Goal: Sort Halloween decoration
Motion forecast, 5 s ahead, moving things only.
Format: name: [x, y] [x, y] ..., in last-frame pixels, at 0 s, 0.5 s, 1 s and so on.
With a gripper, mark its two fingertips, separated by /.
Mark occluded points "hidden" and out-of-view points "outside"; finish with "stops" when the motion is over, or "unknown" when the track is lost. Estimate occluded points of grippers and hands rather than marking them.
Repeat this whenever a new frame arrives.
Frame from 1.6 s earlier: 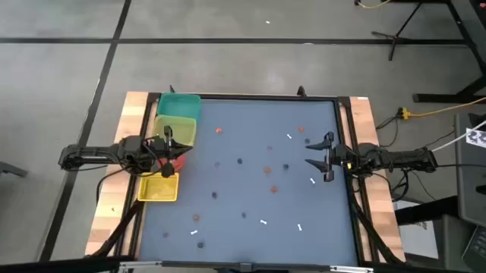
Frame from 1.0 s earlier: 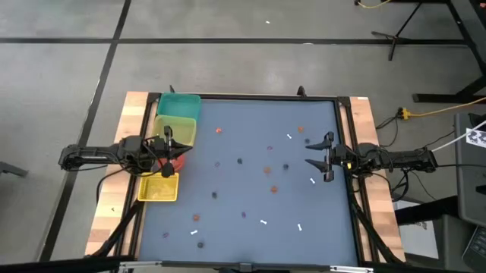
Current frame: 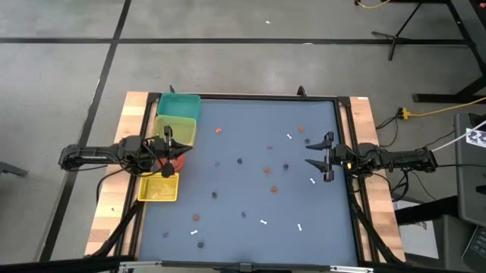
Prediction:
robot's right gripper: [305, 160]/[306, 148] [305, 160]/[306, 148] [305, 160]/[306, 148] [306, 160]/[306, 148] [308, 150]/[309, 140] [305, 132]/[312, 124] [304, 132]/[311, 125] [304, 141]/[311, 135] [305, 144]/[311, 139] [306, 142]/[308, 140] [295, 141]/[296, 139]

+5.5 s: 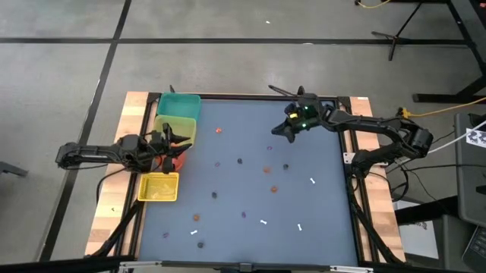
robot's left gripper: [192, 139]/[192, 145] [201, 139]/[201, 145] [224, 139]/[225, 145] [251, 147]/[251, 154] [262, 152]/[262, 160] [261, 150]/[262, 160] [261, 147]/[262, 157] [262, 146]/[262, 157] [262, 145]/[262, 156] [262, 144]/[262, 154] [262, 145]/[262, 152]
robot's right gripper: [272, 132]/[273, 131] [270, 130]/[271, 129] [262, 140]/[262, 138] [259, 148]/[259, 146] stops

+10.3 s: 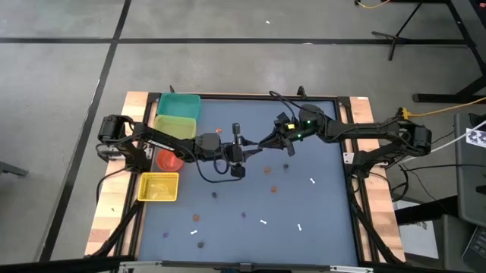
dark purple spider decoration: [260, 146] [261, 145] [261, 142] [251, 126] hidden hidden hidden hidden hidden hidden hidden
robot's left gripper: [262, 144]/[262, 149] [262, 144]/[262, 148] [261, 142]/[261, 146] [250, 122]/[252, 125] [227, 101]/[229, 103] [203, 96]/[206, 98] [198, 98]/[200, 100] [196, 96]/[201, 101] [208, 101]/[215, 105] [240, 118]/[244, 124] [256, 134]/[258, 141]
robot's right gripper: [261, 146]/[260, 145] [260, 145]/[260, 143] [265, 136]/[264, 135] [265, 137]/[264, 135] [265, 137]/[264, 135] [265, 137]/[264, 135] [265, 137]/[264, 135] [265, 138]/[264, 137] [279, 137]/[277, 135] [278, 134]/[278, 132] [278, 126]/[278, 124]

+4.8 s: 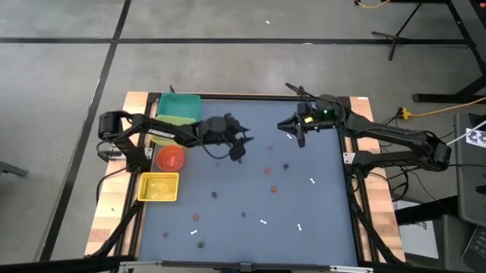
robot's left gripper: [251, 131]/[254, 139] [262, 135]/[264, 142] [277, 138]/[279, 145] [271, 138]/[273, 146] [271, 140]/[274, 147] [271, 143]/[273, 150] [270, 143]/[272, 150] stops

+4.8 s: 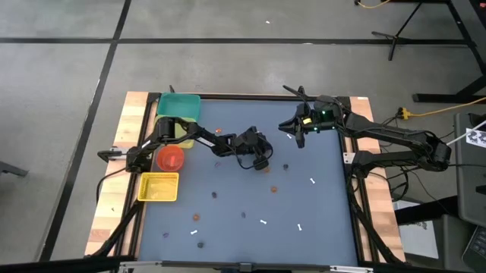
robot's left gripper: [271, 146]/[271, 147] [271, 146]/[271, 146] [270, 141]/[270, 141] [251, 130]/[251, 130] [206, 125]/[206, 125] [188, 125]/[188, 125] [187, 122]/[189, 127] [210, 117]/[214, 124] [223, 117]/[227, 123] [220, 124]/[225, 130] [217, 125]/[222, 130]

